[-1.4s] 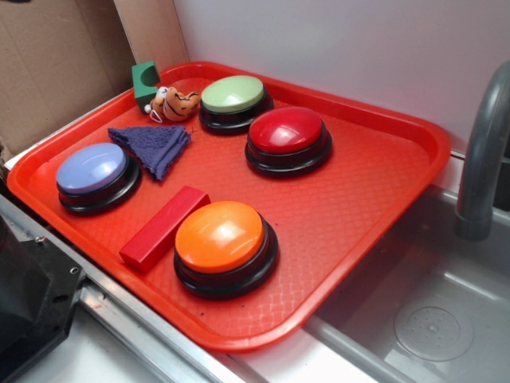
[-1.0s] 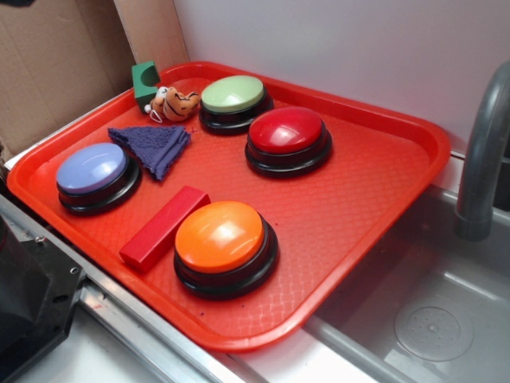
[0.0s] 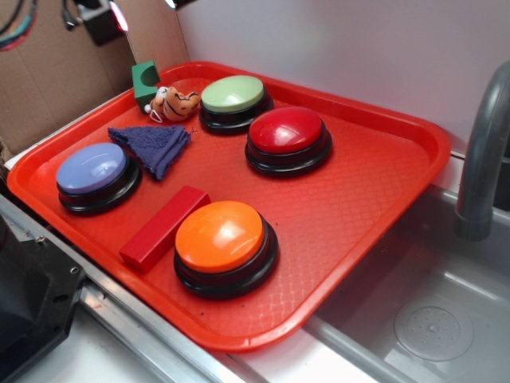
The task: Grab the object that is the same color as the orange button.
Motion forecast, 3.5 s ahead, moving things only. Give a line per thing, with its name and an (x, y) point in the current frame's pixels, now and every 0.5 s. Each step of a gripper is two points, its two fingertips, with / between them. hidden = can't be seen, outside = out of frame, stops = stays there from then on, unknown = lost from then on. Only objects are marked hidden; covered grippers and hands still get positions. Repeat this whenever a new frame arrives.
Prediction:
orange plush tiger toy: (175, 105) (175, 105) (175, 105) (175, 105) (175, 106) (171, 97) (151, 45) (124, 16)
robot's right gripper: (123, 41)/(181, 11) (140, 87)/(177, 55) (141, 108)/(171, 75) (150, 128)/(180, 97) (157, 123)/(180, 100) (153, 116)/(174, 98) (143, 53)/(176, 45) (121, 23)/(153, 20)

